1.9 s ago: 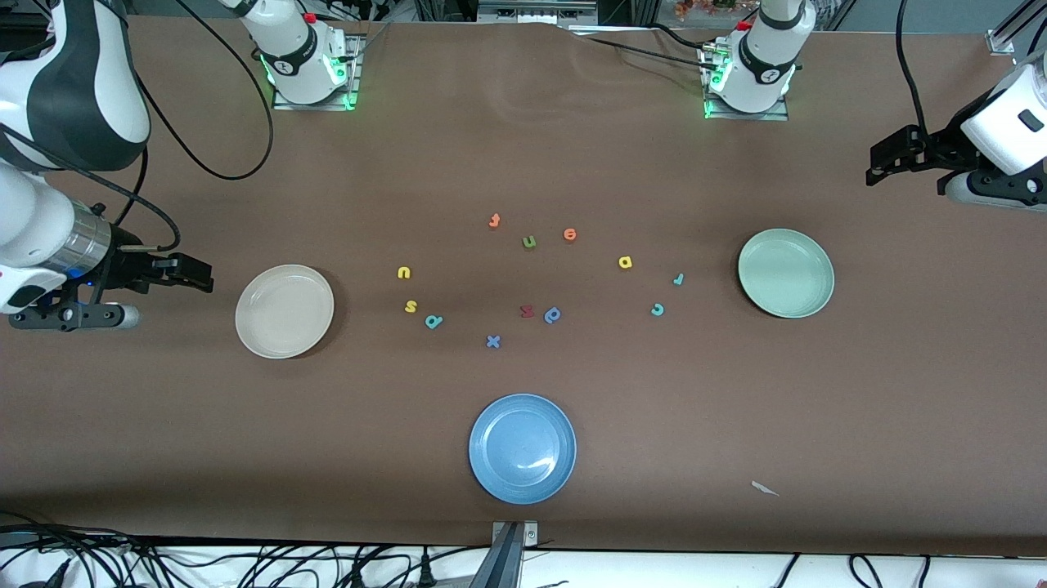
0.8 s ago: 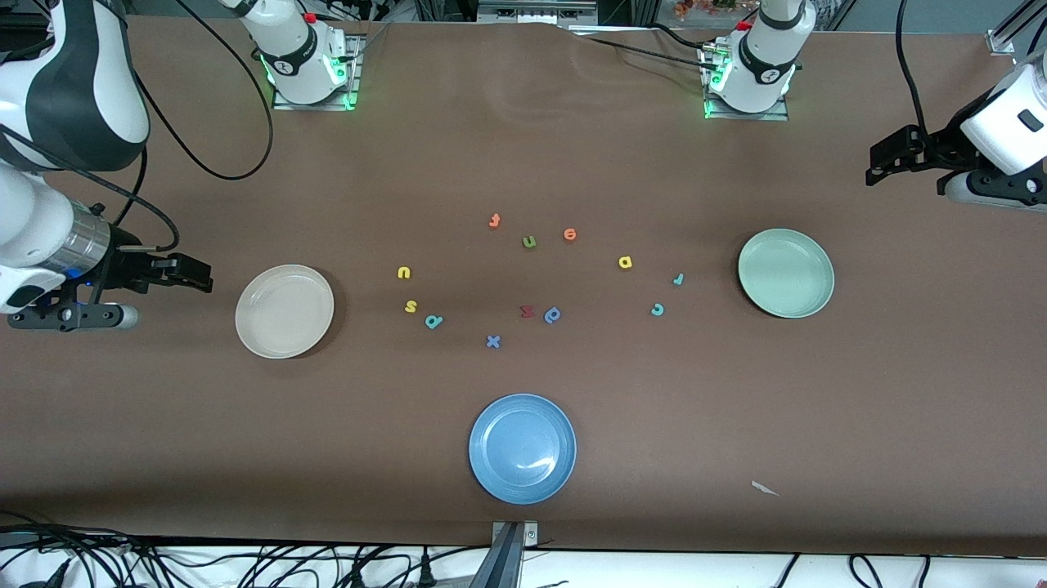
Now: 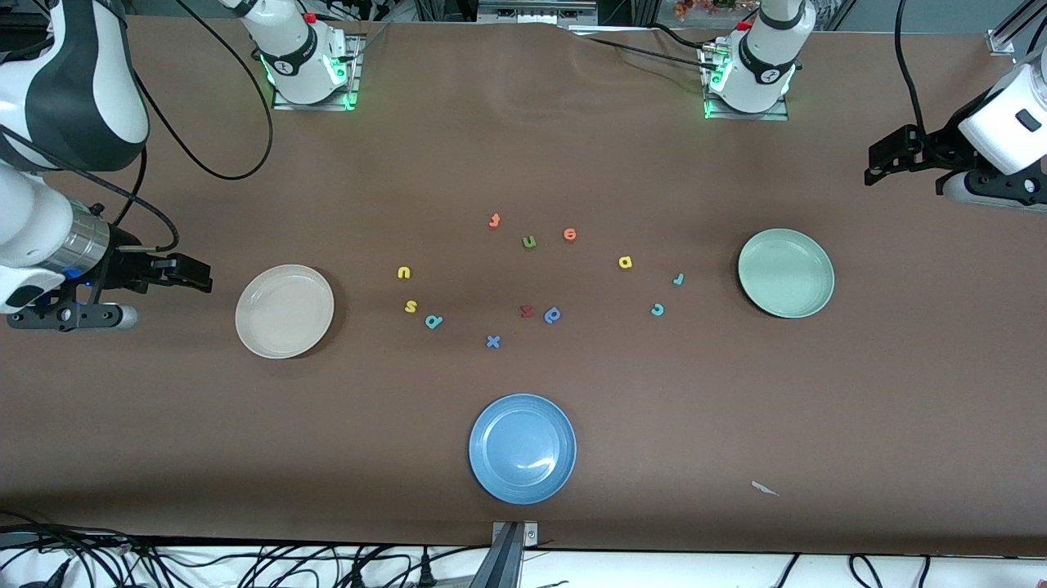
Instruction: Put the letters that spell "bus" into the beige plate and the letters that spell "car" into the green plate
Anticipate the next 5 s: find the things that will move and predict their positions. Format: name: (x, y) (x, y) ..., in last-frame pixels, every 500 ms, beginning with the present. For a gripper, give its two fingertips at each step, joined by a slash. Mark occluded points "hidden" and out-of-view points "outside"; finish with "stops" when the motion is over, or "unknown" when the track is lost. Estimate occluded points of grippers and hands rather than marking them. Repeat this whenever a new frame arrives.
robot's right gripper: (149, 289)/(208, 288) (149, 289)/(208, 288) (149, 289)/(208, 288) (149, 289)/(207, 288) (149, 289)/(207, 288) (149, 289)/(207, 288) (149, 289)/(207, 288) (149, 289)/(207, 288) (161, 288)/(219, 287) (252, 283)/(308, 285) (340, 297)/(389, 299)

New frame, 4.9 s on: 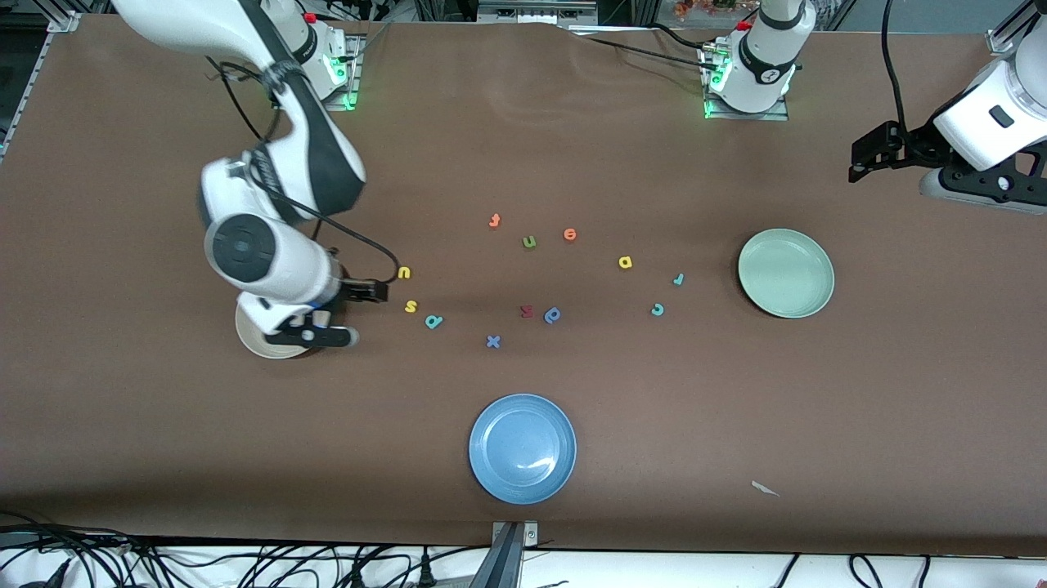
robot's left gripper: (853, 176)/(917, 187) (856, 176)/(920, 187) (856, 176)/(920, 187) (856, 176)/(920, 187) (860, 181)/(924, 191) (857, 188)/(920, 197) (840, 210)/(896, 216) (788, 233)/(840, 238) (744, 247)/(792, 253) (703, 253)/(747, 258) (666, 262)/(707, 269)
robot's right gripper: (324, 295)/(374, 298) (362, 291)/(407, 294) (381, 279)/(422, 281) (387, 277)/(422, 277) (391, 273)/(421, 274) (393, 275)/(421, 274) (394, 273)/(419, 272) (395, 278)/(420, 276) (394, 276)/(419, 275) (402, 277)/(413, 276) (365, 277)/(377, 277)

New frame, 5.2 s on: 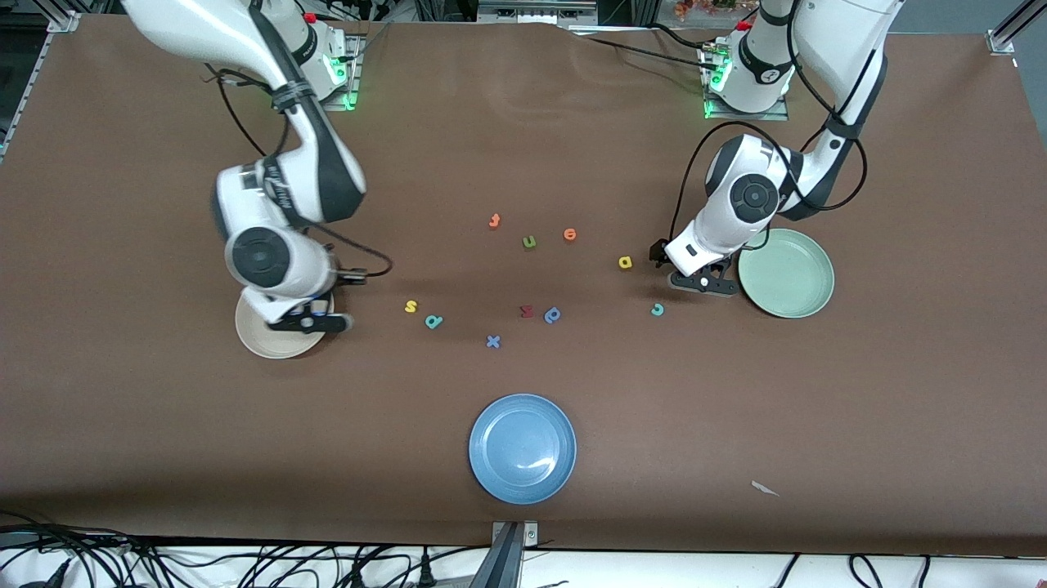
teal letter r: hidden hidden hidden hidden hidden hidden (726, 289) (779, 278) stops
robot's left gripper: (659, 262)/(699, 269) (667, 267)/(701, 271) (666, 267)/(692, 271) (669, 269)/(688, 272) (673, 272)/(686, 274) (679, 276)/(684, 276) (717, 280)/(722, 280) (788, 271)/(793, 272) (781, 261)/(798, 262) (758, 263)/(790, 265) (694, 255)/(726, 258)
robot's right gripper: (333, 280)/(346, 280) (254, 299)/(267, 298) (253, 309)/(265, 308) (248, 314)/(283, 311) (303, 311)/(349, 312) (365, 316)/(408, 321) (382, 316)/(421, 322) (386, 309)/(421, 314) (392, 308)/(423, 312) (399, 309)/(421, 312) (406, 310)/(416, 311)

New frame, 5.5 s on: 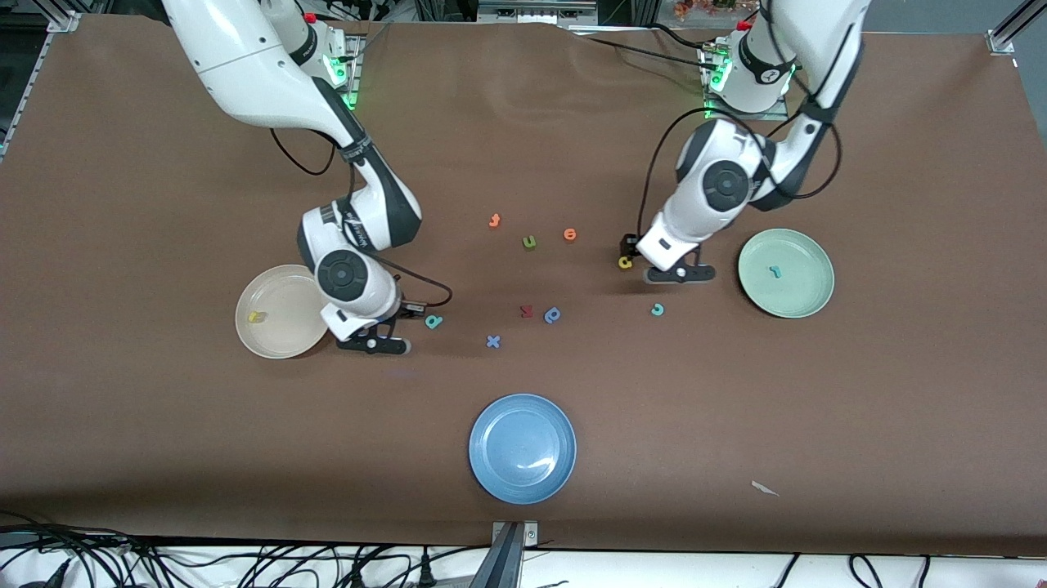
yellow letter a: (625, 261) (625, 261) (625, 261) (627, 261) (686, 266) (744, 270) (790, 276) (787, 287) hidden (787, 287) (787, 287)
robot's left gripper: (630, 254)/(662, 254) (608, 253)/(640, 253) (616, 257)/(631, 257) (620, 259)/(631, 259) (718, 277)/(731, 278) (790, 267)/(802, 270) (781, 259)/(805, 265) (767, 259)/(803, 268) (702, 279)/(737, 289) (639, 286)/(674, 297) (641, 295)/(672, 307)
robot's right gripper: (397, 313)/(407, 314) (316, 313)/(328, 313) (258, 309)/(269, 308) (253, 310)/(284, 306) (275, 320)/(321, 317) (353, 327)/(397, 329) (401, 324)/(442, 331) (414, 320)/(454, 327) (423, 323)/(445, 327) stops

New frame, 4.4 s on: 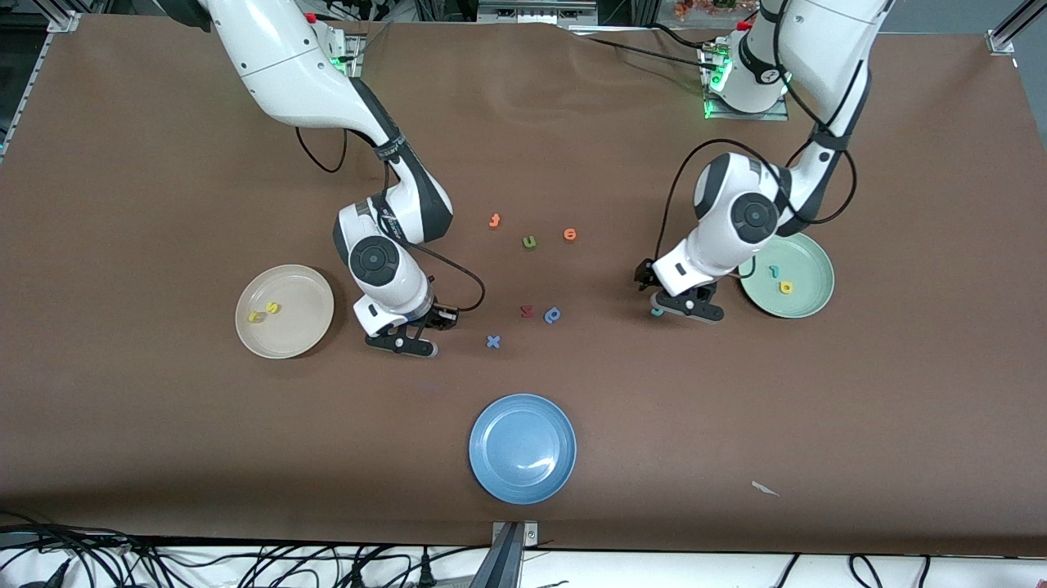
teal letter b: hidden hidden hidden (358, 319) hidden hidden (301, 309) stops
teal letter c: (658, 309) hidden hidden hidden hidden hidden hidden hidden (815, 265) (809, 263) (805, 261)
robot's left gripper: (643, 285)/(678, 295) (638, 294)/(669, 306) (645, 298)/(675, 308) (649, 300)/(670, 308) (652, 303)/(666, 308) (655, 305)/(665, 308) (730, 301)/(740, 304) (787, 268)/(797, 271) (807, 257)/(838, 269) (811, 255)/(854, 273) (832, 228)/(884, 248)
robot's right gripper: (428, 324)/(441, 326) (427, 323)/(439, 325) (397, 323)/(409, 325) (314, 322)/(328, 322) (285, 312)/(298, 311) (275, 313)/(310, 310) (235, 332)/(284, 329) (168, 320)/(224, 319) (149, 300)/(206, 300) stops

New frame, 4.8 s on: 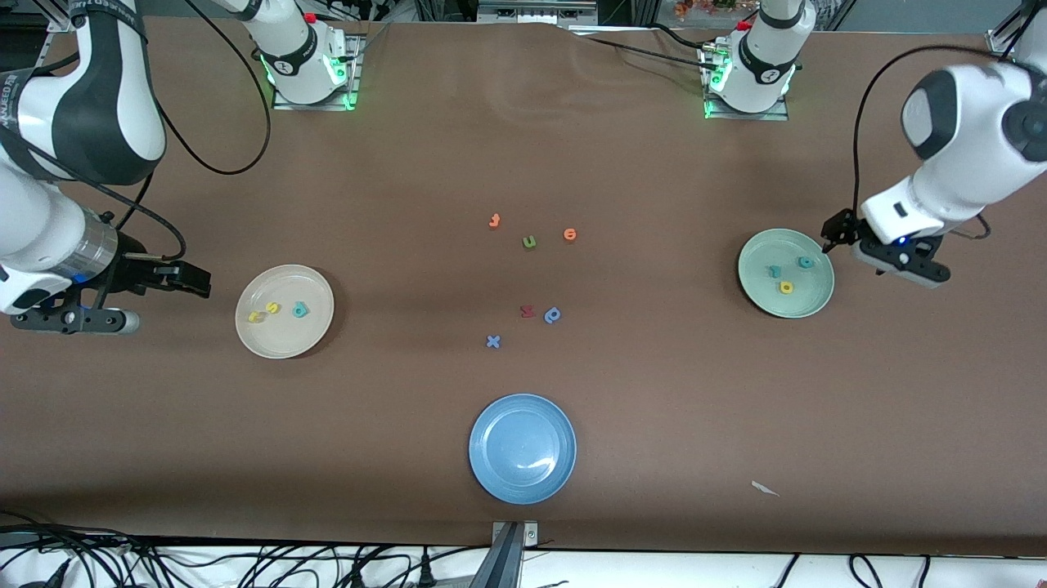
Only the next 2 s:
robot's left gripper: (826, 246)/(875, 266) (856, 191)/(917, 212) (884, 136)/(955, 156) (876, 177)/(943, 199) (865, 189)/(934, 201)

